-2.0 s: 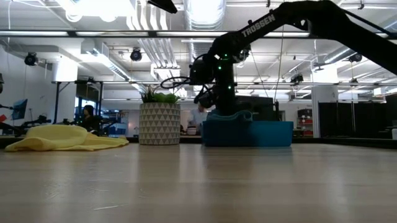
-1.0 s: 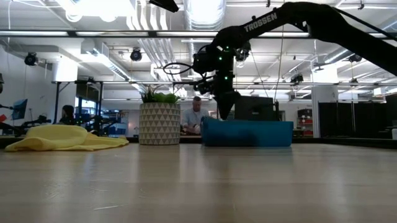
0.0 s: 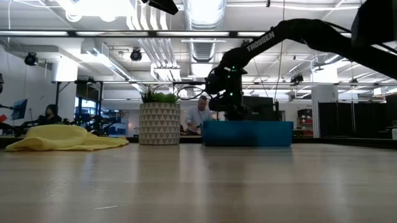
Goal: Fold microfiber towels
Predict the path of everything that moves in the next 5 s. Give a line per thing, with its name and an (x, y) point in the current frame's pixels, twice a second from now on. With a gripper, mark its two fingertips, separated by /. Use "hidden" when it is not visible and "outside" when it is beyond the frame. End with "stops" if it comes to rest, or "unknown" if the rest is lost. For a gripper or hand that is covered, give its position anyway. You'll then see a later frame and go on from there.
robot's left gripper: (176, 14)/(178, 12) (176, 13)/(179, 11) (180, 15)/(184, 13) (182, 18)/(186, 16) stops
robot's right gripper: (236, 134)/(236, 134) (242, 137)/(242, 137) (240, 126)/(240, 126) (237, 125)/(237, 125) (216, 136)/(216, 136) (204, 119)/(204, 119) (205, 133)/(205, 133) (202, 127)/(202, 127) (212, 126)/(212, 126) (226, 128)/(226, 128) (236, 128)/(236, 128)

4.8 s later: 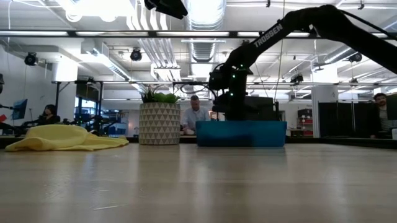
robot's left gripper: (183, 18)/(187, 15) (183, 18)/(187, 16) (183, 18)/(187, 15) (182, 20)/(186, 17) (182, 20)/(186, 17) (182, 20)/(186, 17) (182, 20)/(186, 17) (182, 20)/(186, 17) (195, 27)/(195, 18) (237, 20)/outside (339, 39)/(346, 16)
robot's right gripper: (234, 134)/(234, 134) (238, 130)/(238, 130) (237, 128)/(237, 128) (237, 127)/(237, 127) (239, 138)/(239, 138) (219, 129)/(219, 129) (213, 119)/(213, 119) (249, 70)/(249, 70) (292, 44)/(292, 44) (360, 38)/(359, 43) outside

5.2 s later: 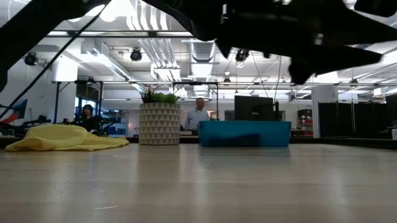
green microfiber towel: hidden hidden hidden (372, 170) (316, 166) (259, 158) (248, 156) (253, 158) (242, 160) (226, 163) (214, 165)
robot's left gripper: (381, 52)/outside outside outside (315, 201)/(315, 201) (196, 168)/(196, 168) (183, 133)/(183, 133) (162, 120)/(161, 115) (159, 159)/(161, 157) (129, 157)/(129, 156) (131, 156)/(131, 155) (71, 179)/(70, 179)
robot's right gripper: outside outside outside outside outside (345, 34)/(343, 38) (316, 103)/(315, 106) (342, 164)/(341, 166) (370, 123)/(368, 124) (362, 156)/(360, 156) (392, 156)/(392, 156)

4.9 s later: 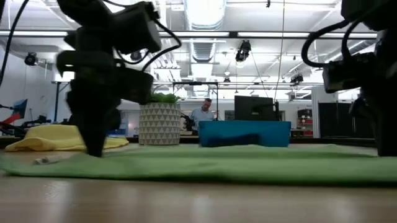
green microfiber towel: (214, 165) (214, 165) (214, 166) (214, 166) (214, 166) (214, 166) (214, 167) (214, 166) (222, 131) (236, 116) (248, 129)
robot's left gripper: (79, 181)/(78, 181) (110, 127)/(110, 126) (80, 99)/(77, 98) outside outside outside outside outside outside (43, 99)/(43, 99) (119, 105)/(119, 105)
robot's right gripper: (389, 163)/(389, 163) (348, 123)/(348, 123) (348, 81)/(348, 81) outside outside outside outside outside outside outside outside

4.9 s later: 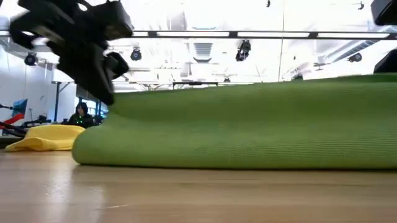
green microfiber towel: (248, 127) (248, 138) (248, 149) (248, 150) (245, 148) (247, 149) (249, 151) (246, 152) (240, 151) stops
robot's left gripper: (111, 103)/(111, 103) (132, 110)/(132, 110) (130, 128)/(130, 128) (136, 129)/(136, 129) (130, 124)/(130, 124) (130, 135)/(130, 135) (133, 129)/(131, 131) (135, 148)/(134, 148) (114, 148)/(114, 148) (157, 99)/(157, 99) (262, 116)/(262, 116)
robot's right gripper: outside (396, 108)/(396, 108) (359, 121)/(359, 121) (356, 139)/(356, 139) (355, 141)/(355, 141) (345, 142)/(345, 142) (331, 116)/(333, 122) (330, 78)/(332, 88) (316, 61)/(316, 72) (300, 59)/(298, 74) outside

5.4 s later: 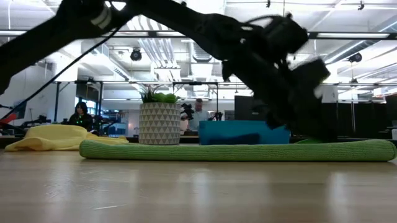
green microfiber towel: (238, 151) (185, 151) (181, 152) (176, 153) (171, 162) (171, 162) (171, 162) (167, 167) (171, 167) (202, 148) (233, 130)
robot's left gripper: (334, 139)/(334, 139) (257, 144)/(257, 144) (186, 113)/(186, 113) (93, 147)/(93, 147) (84, 149)/(84, 149) (44, 148)/(44, 148) (51, 132)/(51, 132) (73, 121)/(73, 121) (93, 103)/(93, 103) (180, 123)/(180, 123) (168, 179)/(168, 179)
robot's right gripper: outside outside outside outside outside (260, 55)/(236, 63) (243, 160)/(207, 134) (244, 200)/(207, 176) (236, 193)/(235, 192) (363, 187)/(363, 187) (365, 45)/(365, 45)

